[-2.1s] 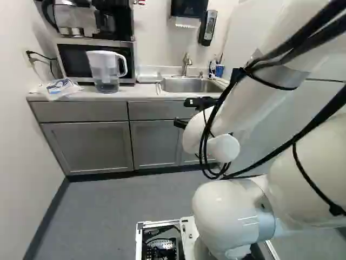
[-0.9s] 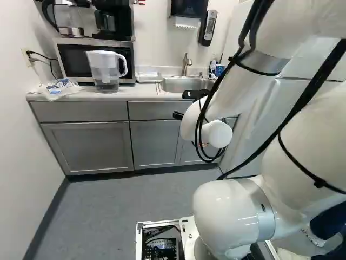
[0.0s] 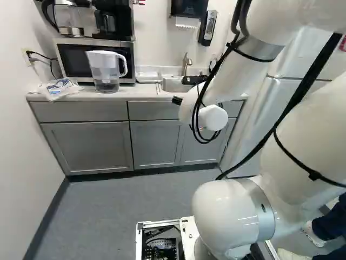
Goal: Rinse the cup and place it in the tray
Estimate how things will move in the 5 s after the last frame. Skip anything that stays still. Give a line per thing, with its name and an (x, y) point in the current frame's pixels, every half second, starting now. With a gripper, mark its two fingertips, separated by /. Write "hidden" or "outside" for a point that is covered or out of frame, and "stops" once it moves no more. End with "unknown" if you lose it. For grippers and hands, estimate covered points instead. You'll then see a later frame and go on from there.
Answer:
black two-finger gripper: (174, 100)/(199, 99) (174, 93)/(199, 92) (174, 87)/(200, 86) (174, 82)/(199, 82) (174, 77)/(199, 77) (174, 72)/(200, 72) (174, 67)/(200, 67) (175, 62)/(200, 62) (175, 58)/(200, 58) (175, 54)/(200, 54) (175, 53)/(201, 53)

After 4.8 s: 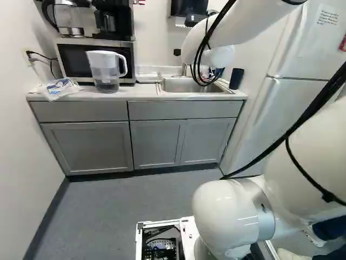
metal faucet lever: hidden hidden hidden hidden hidden hidden hidden (180, 59) (173, 60) stops

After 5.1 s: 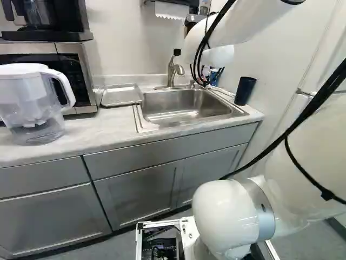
black two-finger gripper: (175, 53)/(201, 53) (175, 54)/(199, 54) (175, 55)/(197, 55) (174, 57)/(195, 57) (173, 58)/(193, 58) (172, 59)/(191, 59) (172, 57)/(190, 57) (172, 55)/(190, 55) stops

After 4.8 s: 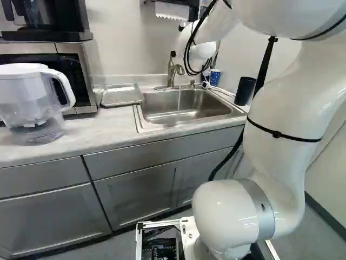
black two-finger gripper: (172, 54)/(191, 54) (172, 55)/(192, 55) (172, 57)/(193, 57) (172, 60)/(195, 61) (172, 69)/(196, 70) (172, 80)/(198, 81) (173, 91)/(200, 92) (174, 96)/(201, 97) (174, 98)/(201, 100) (175, 93)/(201, 97) (175, 89)/(200, 95)

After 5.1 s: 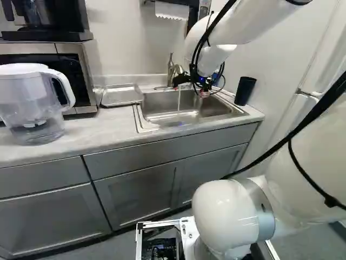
black two-finger gripper: (175, 88)/(200, 94) (176, 83)/(199, 92) (179, 79)/(200, 90) (182, 75)/(202, 88) (184, 73)/(204, 86) (186, 71)/(207, 84) (189, 71)/(211, 83) (192, 69)/(216, 81) (197, 68)/(223, 79) (207, 70)/(233, 80) (216, 75)/(239, 85)

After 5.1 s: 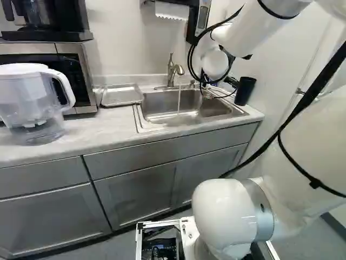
black two-finger gripper: (217, 76)/(240, 86) (224, 79)/(242, 89) (232, 83)/(248, 93) (237, 84)/(254, 94) (238, 84)/(254, 93) (237, 84)/(252, 92) (238, 84)/(254, 92) (240, 84)/(255, 92) (241, 85)/(255, 92) (241, 86)/(254, 93) (241, 88)/(252, 94)

